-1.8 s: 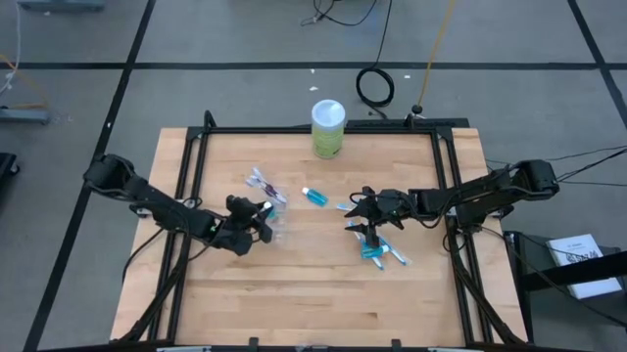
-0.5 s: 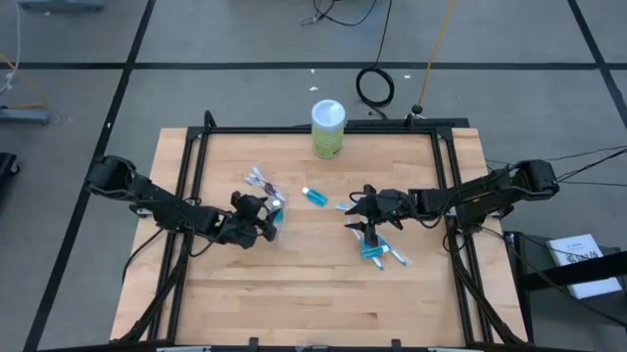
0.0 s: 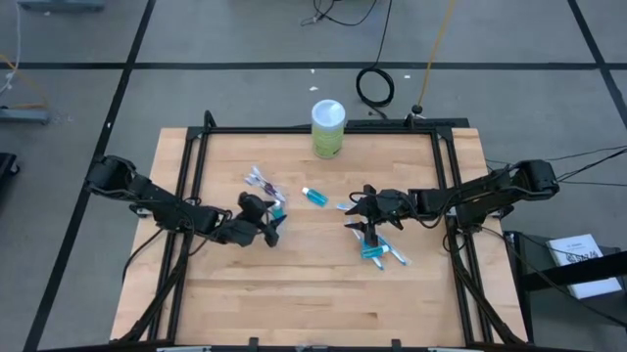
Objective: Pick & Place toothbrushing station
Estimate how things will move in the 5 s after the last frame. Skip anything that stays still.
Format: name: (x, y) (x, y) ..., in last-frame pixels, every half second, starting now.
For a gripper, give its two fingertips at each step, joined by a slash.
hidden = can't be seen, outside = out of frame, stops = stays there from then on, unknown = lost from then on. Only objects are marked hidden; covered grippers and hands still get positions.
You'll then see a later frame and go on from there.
teal bottle with white cap: (374, 252) (374, 252) (368, 246) (362, 240) (354, 231) (352, 225) (351, 223) (349, 219) (341, 216) (329, 216) (317, 215)
robot's left gripper: (276, 203)/(286, 215) (284, 205)/(291, 218) (285, 201)/(293, 213) (285, 201)/(293, 212) (294, 198)/(299, 211) (332, 210)/(334, 227) (354, 210)/(356, 227) (354, 217)/(354, 223) (321, 209)/(322, 215) (311, 218)/(312, 223) (304, 211)/(305, 217)
robot's right gripper: (345, 225)/(345, 215) (363, 247)/(361, 236) (368, 262)/(365, 247) (363, 251)/(362, 244) (341, 237)/(340, 229) (345, 229)/(342, 221) (345, 228)/(343, 220) (344, 228)/(342, 219) (348, 221)/(347, 208) (336, 224)/(337, 209) (330, 221)/(330, 209)

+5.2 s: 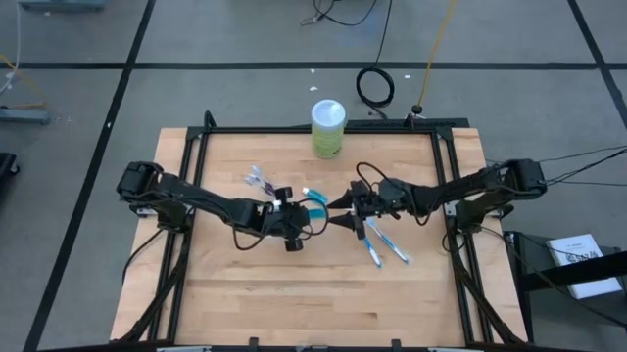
teal bottle with white cap: (312, 214) (315, 212) (315, 212) (316, 211) (323, 203) (334, 193) (337, 198) (336, 200) (335, 201) (298, 202) (272, 205)
robot's left gripper: (306, 211)/(308, 216) (309, 210)/(311, 215) (311, 209)/(312, 215) (310, 209)/(313, 220) (300, 193)/(306, 206) (315, 181)/(320, 195) (324, 186)/(326, 200) (324, 188)/(325, 202) (325, 195)/(325, 202) (293, 191)/(294, 197) (261, 206)/(264, 210)
robot's right gripper: (327, 219)/(327, 208) (323, 215)/(325, 204) (323, 213)/(324, 207) (324, 214)/(324, 210) (330, 205)/(329, 201) (346, 199)/(345, 193) (347, 204)/(346, 198) (345, 205)/(344, 199) (345, 206)/(344, 199) (343, 216)/(341, 204) (356, 214)/(354, 203)

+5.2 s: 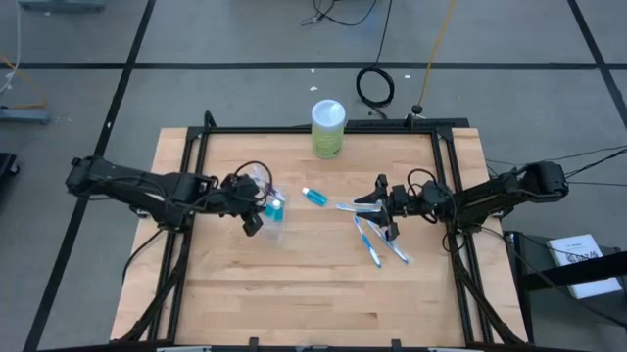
robot's left gripper: (262, 201)/(265, 206) (265, 201)/(268, 206) (268, 205)/(270, 210) (272, 206)/(276, 212) (270, 202)/(277, 215) (284, 181)/(290, 196) (289, 170)/(297, 185) (293, 171)/(301, 186) stops
robot's right gripper: (356, 213)/(354, 202) (355, 214)/(353, 203) (355, 215)/(353, 204) (355, 215)/(353, 204) (354, 216)/(352, 205) (340, 211)/(342, 199) (318, 207)/(322, 194) (318, 206)/(322, 195) (315, 206)/(318, 196) (315, 205)/(317, 198) (322, 204)/(322, 196)

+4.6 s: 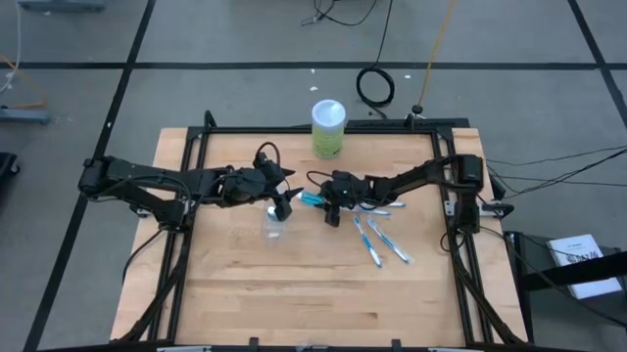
teal bottle with white cap: (311, 198) (321, 196) (337, 194) (338, 200) (338, 200) (338, 200) (337, 200) (333, 197) (328, 194) hidden hidden
robot's left gripper: (295, 172)/(303, 187) (295, 172)/(303, 187) (321, 185)/(325, 201) (327, 184)/(331, 201) (329, 186)/(332, 203) (334, 187)/(336, 204) (331, 187)/(333, 204) (331, 189)/(332, 201) (326, 189)/(327, 195) (281, 193)/(283, 198) (267, 190)/(270, 194)
robot's right gripper: (314, 205)/(316, 197) (328, 205)/(327, 197) (342, 204)/(340, 195) (342, 209)/(340, 200) stops

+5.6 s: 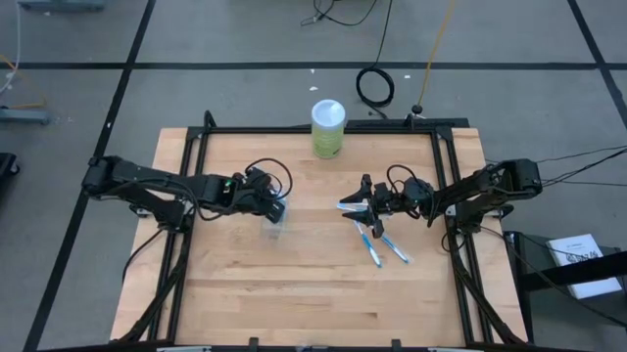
blue and white toothbrush: (378, 203) (378, 203) (378, 203) (378, 203) (378, 203) (378, 203) (378, 203) (378, 203) (378, 203) (377, 203) (367, 196)
robot's left gripper: (270, 191)/(275, 194) (271, 196)/(275, 199) (269, 198)/(273, 201) (272, 201)/(276, 204) (273, 202)/(282, 209) (275, 194)/(285, 202) (260, 177)/(269, 184) (261, 173)/(270, 183) (264, 192)/(272, 202) (279, 201)/(282, 213) (279, 195)/(281, 207)
robot's right gripper: (342, 213)/(339, 202) (342, 213)/(339, 202) (342, 213)/(339, 202) (342, 213)/(339, 202) (342, 213)/(339, 202) (342, 213)/(339, 202) (341, 214)/(339, 202) (349, 211)/(349, 200) (381, 208)/(384, 198) (387, 209)/(389, 203) (375, 200)/(376, 199)

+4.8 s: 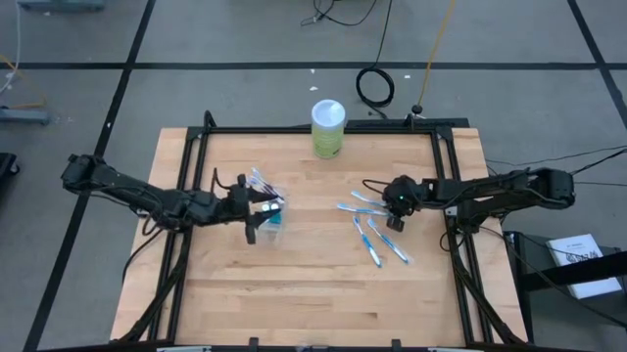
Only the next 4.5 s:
blue and white toothbrush: (376, 202) (352, 191) (341, 200) (341, 201) (341, 201) (316, 199) (275, 214) (262, 224) (264, 226) (266, 228)
robot's left gripper: (278, 197)/(281, 209) (280, 192)/(283, 202) (308, 199)/(309, 211) (335, 194)/(338, 206) (337, 190)/(338, 197) (324, 185)/(324, 185) (272, 212)/(272, 212) (255, 222)/(255, 222) (261, 223)/(261, 223) (266, 221)/(266, 221)
robot's right gripper: (385, 206)/(385, 205) (353, 195)/(353, 194) (346, 207)/(345, 206) (345, 208)/(345, 207) (345, 208)/(345, 207) (345, 213)/(345, 206) (351, 208)/(351, 200) stops

